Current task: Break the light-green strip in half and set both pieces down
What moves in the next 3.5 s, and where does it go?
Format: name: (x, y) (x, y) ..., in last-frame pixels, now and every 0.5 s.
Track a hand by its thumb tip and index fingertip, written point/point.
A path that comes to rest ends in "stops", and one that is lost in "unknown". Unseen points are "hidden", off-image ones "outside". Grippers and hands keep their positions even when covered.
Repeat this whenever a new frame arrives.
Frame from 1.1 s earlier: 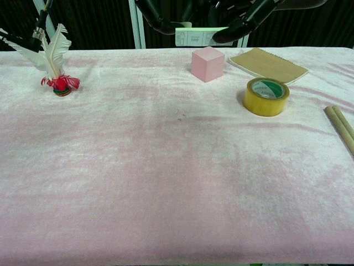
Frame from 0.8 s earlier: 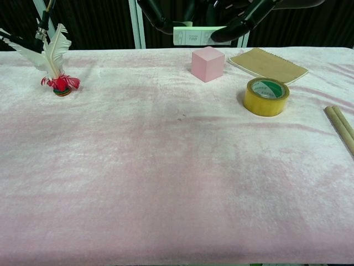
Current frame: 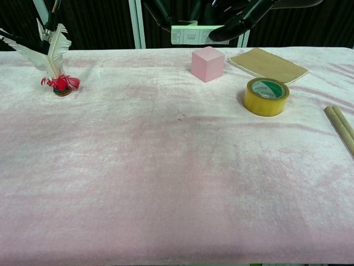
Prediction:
light-green sticky note pad: (200, 35) (213, 35) (234, 42) (254, 68) (240, 109) (225, 135) (228, 150) (231, 154)
thin light-green paper strip: (184, 25) (186, 28) (158, 28) (124, 54) (126, 103) (134, 135) (134, 147) (134, 147)
left robot hand: (189, 25)/(193, 20) (184, 29)/(184, 22) (153, 25)/(152, 19) (118, 54)/(116, 48) (121, 101)/(119, 97) (127, 131)/(133, 122) (123, 130)/(145, 100) (121, 113)/(150, 66)
right robot hand: (209, 36)/(209, 26) (222, 36)/(222, 26) (242, 43)/(242, 33) (261, 69)/(261, 61) (246, 110)/(246, 103) (231, 134)/(230, 127) (241, 133)/(236, 113) (253, 119)/(249, 78)

